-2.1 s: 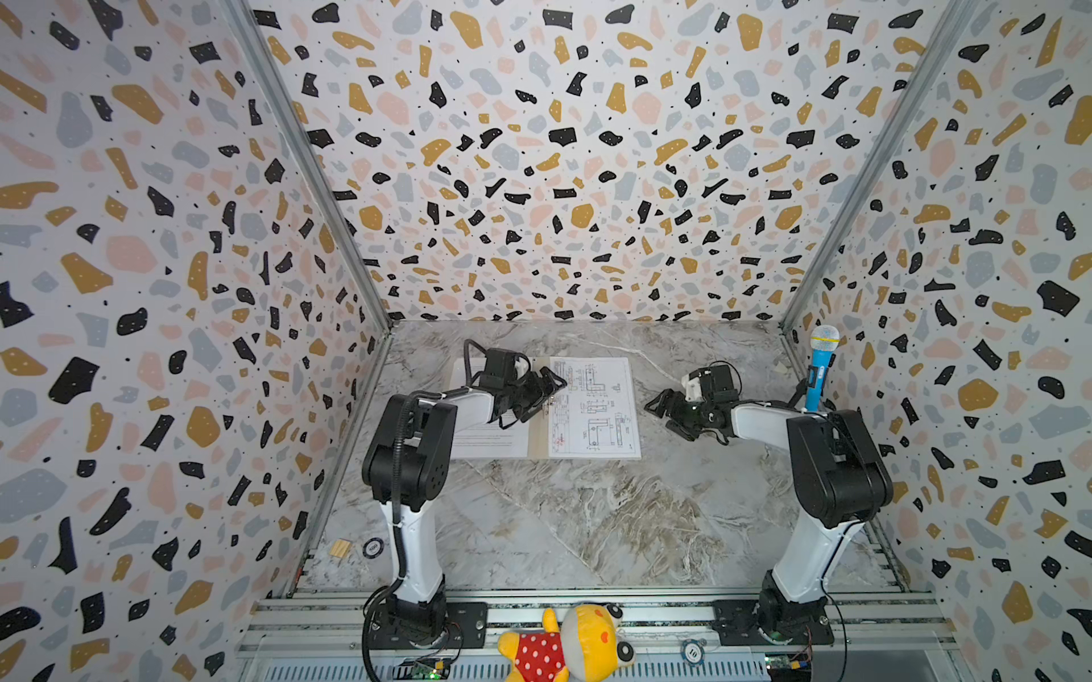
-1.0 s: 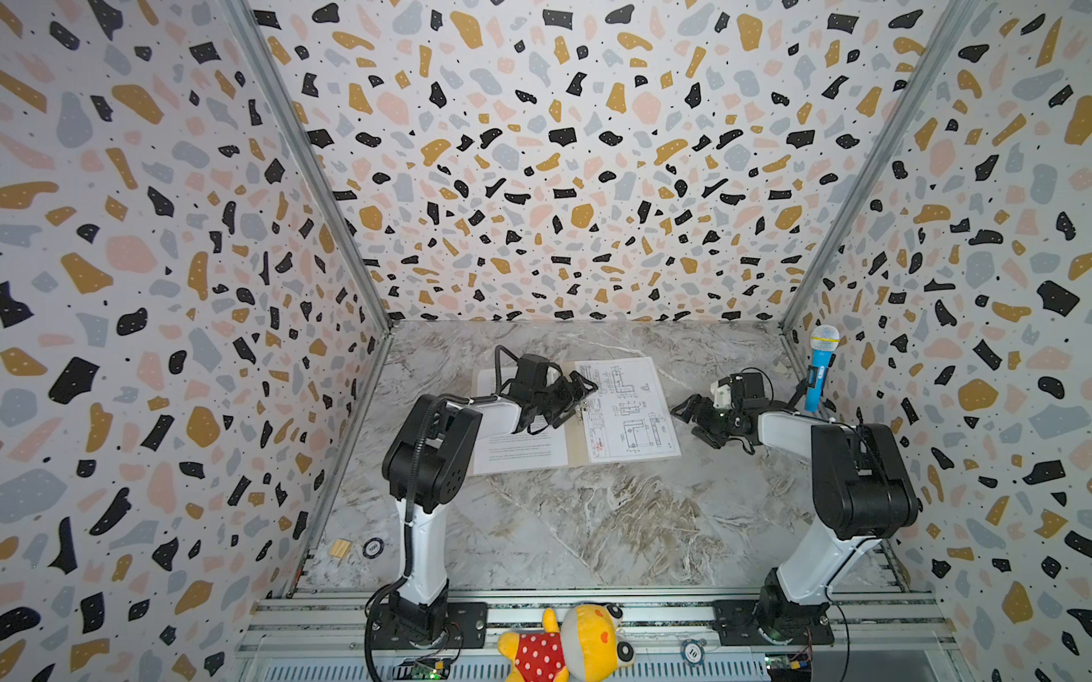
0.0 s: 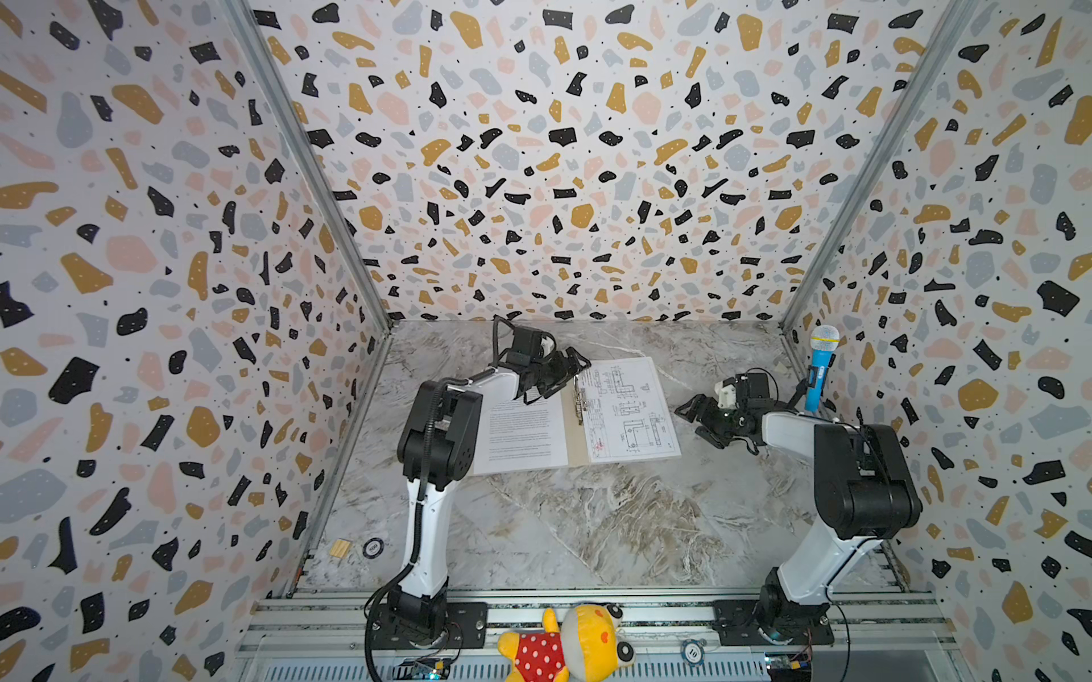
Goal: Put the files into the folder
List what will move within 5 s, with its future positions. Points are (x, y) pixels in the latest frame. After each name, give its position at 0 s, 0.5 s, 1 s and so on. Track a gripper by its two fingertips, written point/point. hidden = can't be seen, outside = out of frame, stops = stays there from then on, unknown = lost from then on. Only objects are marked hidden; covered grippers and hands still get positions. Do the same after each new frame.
robot's left gripper: (568, 382)/(591, 364) (578, 374)/(598, 356) (583, 381)/(599, 362) (575, 385)/(591, 369) (569, 388)/(576, 383) (570, 394)/(575, 391) stops
robot's right gripper: (678, 410)/(696, 428) (678, 410)/(696, 428) (670, 413)/(688, 431) (652, 410)/(669, 425) (625, 396)/(636, 409) (597, 389)/(606, 400) (582, 391)/(588, 401) (573, 397)/(578, 405) (570, 400)/(574, 407) stops

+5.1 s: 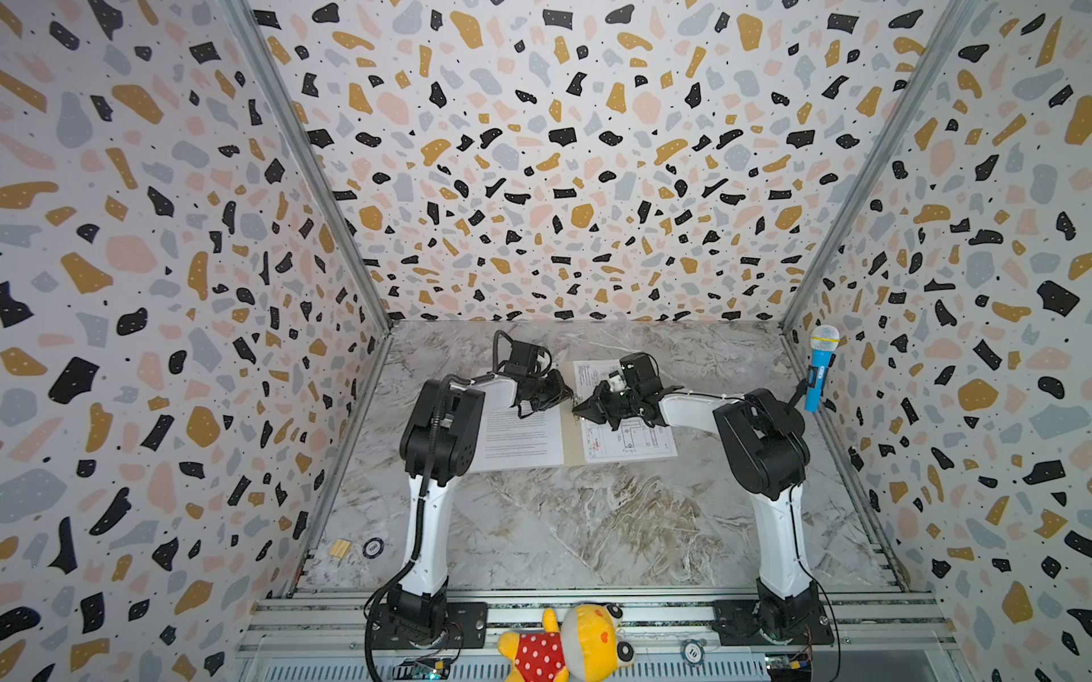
white sheet with printed text: (517, 416) (520, 425) (524, 427) (531, 430) stops
robot's left gripper: (570, 395)/(573, 393) (571, 395)/(574, 393) (573, 394)/(576, 392) (574, 393)/(576, 391) (576, 391)/(579, 389) (577, 391)/(580, 390) (582, 392)/(585, 390) (582, 391)/(586, 389) (582, 390)/(586, 387) (583, 388)/(586, 385) (581, 386)/(593, 375)
robot's right gripper: (573, 410)/(574, 412) (577, 419)/(578, 419) (584, 420)/(585, 421) (590, 421)/(590, 421) (594, 423)/(594, 423) (595, 425)/(595, 425) (597, 427)/(597, 427) (594, 422)/(597, 425) (592, 413)/(602, 422) stops

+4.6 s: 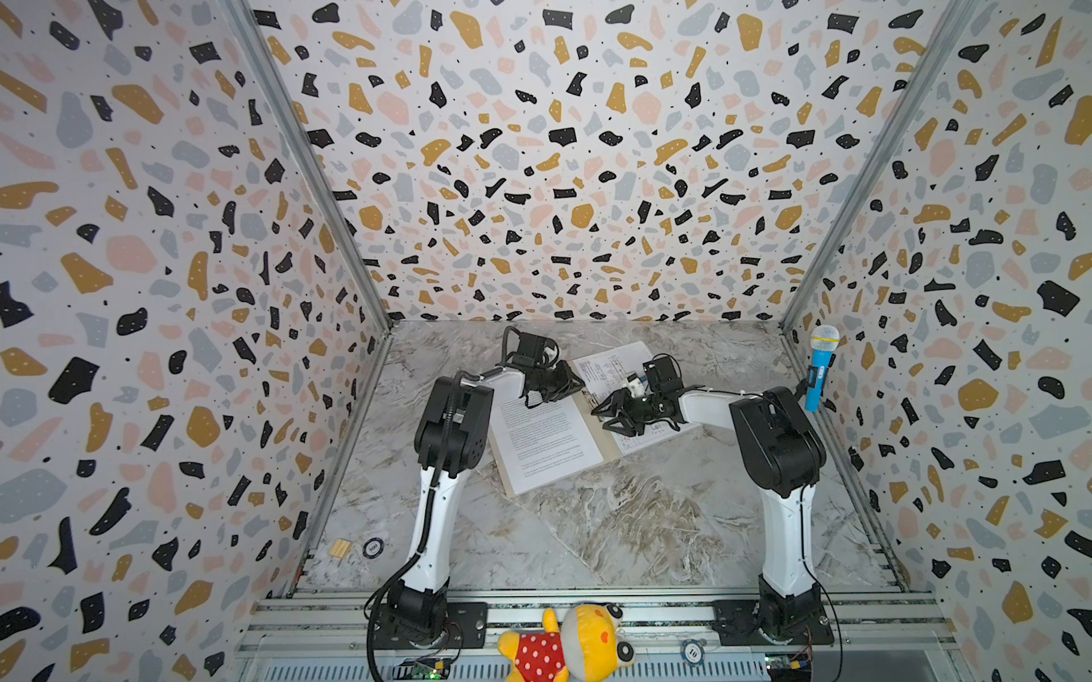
beige folder: (587, 414) (587, 414) (587, 414) (587, 414) (587, 416) (583, 419) (576, 421) (573, 420) (589, 422) (605, 424) (614, 425)
white sheet with printed text: (539, 430) (539, 430) (539, 430) (539, 430) (538, 430) (532, 430) (524, 424) (517, 413) hidden hidden hidden
white sheet with technical drawings: (635, 396) (635, 396) (635, 396) (635, 396) (635, 397) (632, 403) (626, 413) (618, 420) (621, 424) (623, 428) hidden
robot's left gripper: (583, 388)/(587, 384) (580, 382)/(594, 370) (530, 373)/(556, 354) (477, 433)/(507, 411) (484, 449)/(513, 427) (493, 450)/(520, 428) (496, 437)/(519, 412) (494, 406)/(516, 382) (524, 385)/(548, 363) (580, 375)/(608, 357) (611, 382)/(641, 365)
robot's right gripper: (594, 412)/(605, 425) (604, 400)/(615, 412) (665, 370)/(687, 381) (673, 381)/(695, 390) (669, 389)/(687, 397) (668, 400)/(686, 408) (657, 418)/(675, 425) (648, 431)/(666, 438) (646, 436)/(664, 443) (648, 441)/(666, 448) (658, 439)/(676, 448)

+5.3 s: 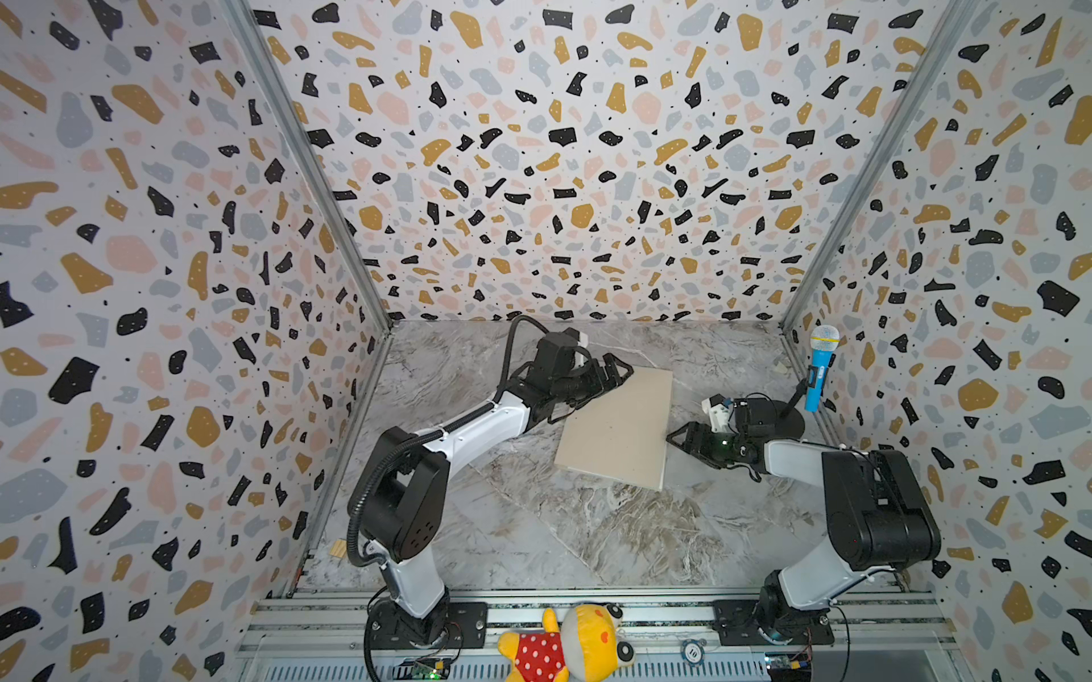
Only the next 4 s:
robot's left gripper: (600, 387)/(629, 369) (548, 410)/(578, 392) (519, 433)/(552, 415) (454, 425)/(492, 406) (399, 432)/(442, 412) (384, 437)/(427, 415) (376, 452)/(418, 425) (399, 442)/(443, 425) (402, 436)/(447, 421)
robot's right gripper: (668, 437)/(686, 448) (663, 433)/(679, 445) (643, 409)/(658, 421) (672, 387)/(699, 391) (718, 426)/(759, 428) (717, 420)/(758, 420) stops

